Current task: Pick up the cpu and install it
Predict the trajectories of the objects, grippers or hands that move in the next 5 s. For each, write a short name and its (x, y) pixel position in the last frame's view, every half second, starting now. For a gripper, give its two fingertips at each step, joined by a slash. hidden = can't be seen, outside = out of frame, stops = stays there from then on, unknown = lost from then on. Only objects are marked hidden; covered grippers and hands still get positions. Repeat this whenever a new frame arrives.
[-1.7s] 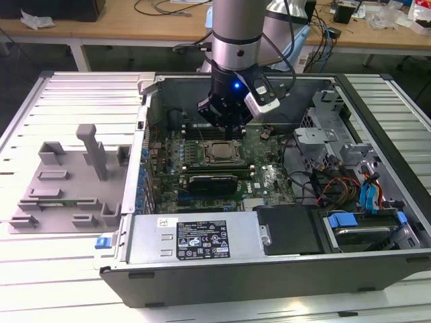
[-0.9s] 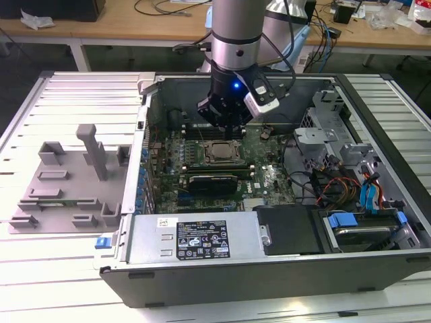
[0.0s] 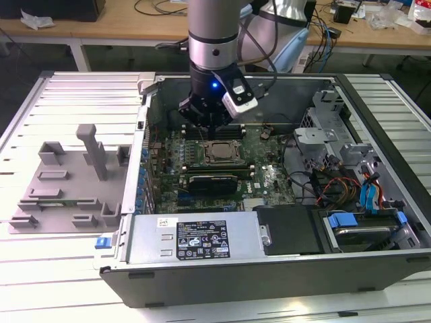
metal CPU socket lever: (201, 134) (201, 134) (201, 134) (201, 134) (201, 134) (201, 134) (201, 134) (201, 134) (208, 134) (216, 134) (216, 134)
gripper: (211, 139)/(211, 139) (203, 139)/(203, 139) (197, 139)/(197, 139) (195, 135)/(195, 135) (192, 133)/(192, 133) (190, 127)/(190, 127) (189, 125)/(189, 125) (192, 125)/(192, 125) (202, 125)/(202, 125) (209, 125)/(209, 125) (210, 127)/(209, 127)

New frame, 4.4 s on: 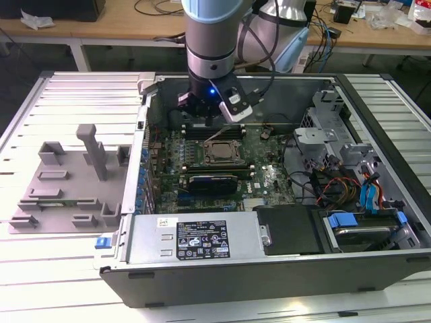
gripper: (209, 125)/(209, 125) (210, 126)/(209, 126) (210, 127)/(209, 127) (210, 127)/(210, 127) (210, 128)/(210, 128) (210, 128)/(210, 128) (210, 129)/(210, 129) (210, 130)/(210, 130) (212, 131)/(212, 131) (215, 132)/(214, 132) (216, 132)/(216, 132)

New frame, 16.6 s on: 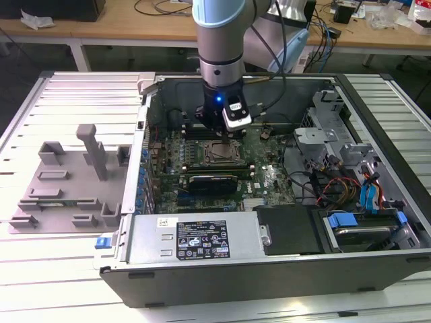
gripper: (226, 143)/(226, 143) (226, 144)/(226, 144) (226, 144)/(226, 144) (226, 144)/(226, 144) (226, 145)/(226, 145) (225, 148)/(225, 148) (225, 148)/(224, 148) (222, 150)/(222, 150) (221, 151)/(221, 151) (221, 151)/(221, 151) (222, 146)/(222, 146)

